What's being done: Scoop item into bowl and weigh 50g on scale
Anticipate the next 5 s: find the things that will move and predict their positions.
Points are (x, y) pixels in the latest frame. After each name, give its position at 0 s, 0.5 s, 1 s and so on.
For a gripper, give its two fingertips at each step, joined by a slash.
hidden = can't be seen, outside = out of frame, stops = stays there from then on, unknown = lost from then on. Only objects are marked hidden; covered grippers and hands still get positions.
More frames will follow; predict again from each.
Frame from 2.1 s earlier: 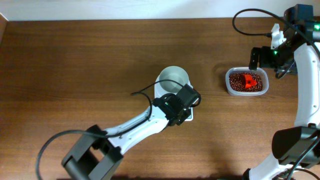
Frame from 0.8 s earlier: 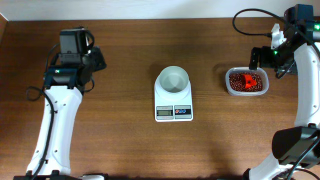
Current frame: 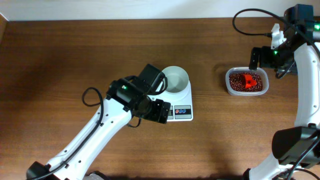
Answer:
robot's right gripper: (250, 67)/(278, 70) (250, 67)/(278, 70) (250, 67)/(278, 70) (252, 58)/(276, 62) (263, 64)/(273, 66) (241, 84)/(253, 84) (246, 82)/(252, 82) (249, 81)/(249, 81) (253, 75)/(253, 75) (260, 75)/(260, 75) (253, 80)/(253, 80)

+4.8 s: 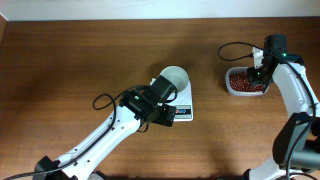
red measuring scoop: hidden (258, 80) (255, 80) (253, 80) (251, 80) (251, 79) (254, 77) (258, 76) (260, 73) (261, 67) (261, 64)
robot's right gripper: (257, 80)/(257, 80) (260, 81)/(260, 81) (255, 81)/(255, 81) (255, 80)/(255, 81) (254, 81)/(255, 81) (255, 80)/(255, 81) (264, 79)/(264, 79) (265, 78)/(265, 78) (271, 77)/(271, 78) (272, 73)/(272, 73) (274, 69)/(274, 69)

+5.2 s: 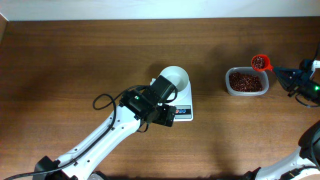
red measuring scoop: (262, 63) (234, 63) (204, 70) (185, 75) (177, 78) (177, 78) (177, 78) (176, 77) (174, 73) (173, 70) (173, 70)
robot's right gripper: (274, 69)/(274, 69) (245, 67)/(245, 67) (216, 72)/(216, 72) (198, 74)/(198, 74) (187, 76)/(187, 76) (188, 76)/(188, 76) (184, 71)/(184, 71) (183, 72)/(183, 72) (182, 71)/(182, 71) (178, 69)/(178, 68) (179, 70)/(179, 69)

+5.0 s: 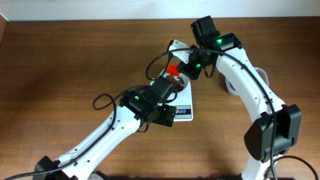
red measuring scoop: (173, 70) (181, 65) (223, 51) (235, 64) (246, 76) (257, 80) (262, 80) (261, 82) (262, 79) (263, 76) (248, 70)
robot's right gripper: (179, 70)/(179, 69) (178, 68)/(178, 68) (235, 52)/(235, 52) (262, 76)/(262, 76) (246, 81)/(247, 81) (265, 80)/(265, 80) (271, 80)/(271, 81) (269, 82)/(269, 82) (268, 80)/(268, 80) (274, 78)/(274, 78) (266, 73)/(266, 73)

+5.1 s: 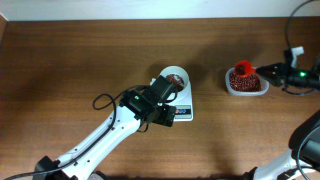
red measuring scoop: (245, 69) (185, 70) (181, 68) (181, 70) (182, 71) (182, 71) (181, 71) (181, 71) (180, 71) stops
robot's right gripper: (255, 71)/(255, 71) (196, 68)/(196, 69) (187, 69)/(187, 69) (187, 67)/(187, 67) (187, 69)/(187, 69) (187, 69)/(187, 69) (186, 71)/(186, 71) (186, 71)/(186, 71) (185, 70)/(185, 70) stops

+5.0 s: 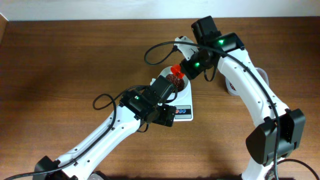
red measuring scoop: (178, 71) (178, 67) (198, 63) (235, 57) (250, 60) (256, 51) (258, 48) (254, 64) (252, 80) (255, 76) (235, 69)
robot's right gripper: (182, 71)/(182, 70) (183, 68)/(183, 68) (189, 63)/(189, 63) (246, 55)/(246, 55) (256, 61)/(256, 61) (262, 51)/(262, 51) (263, 46)/(264, 46) (261, 72)/(261, 72) (254, 77)/(254, 77) (267, 77)/(267, 77) (232, 68)/(232, 68)

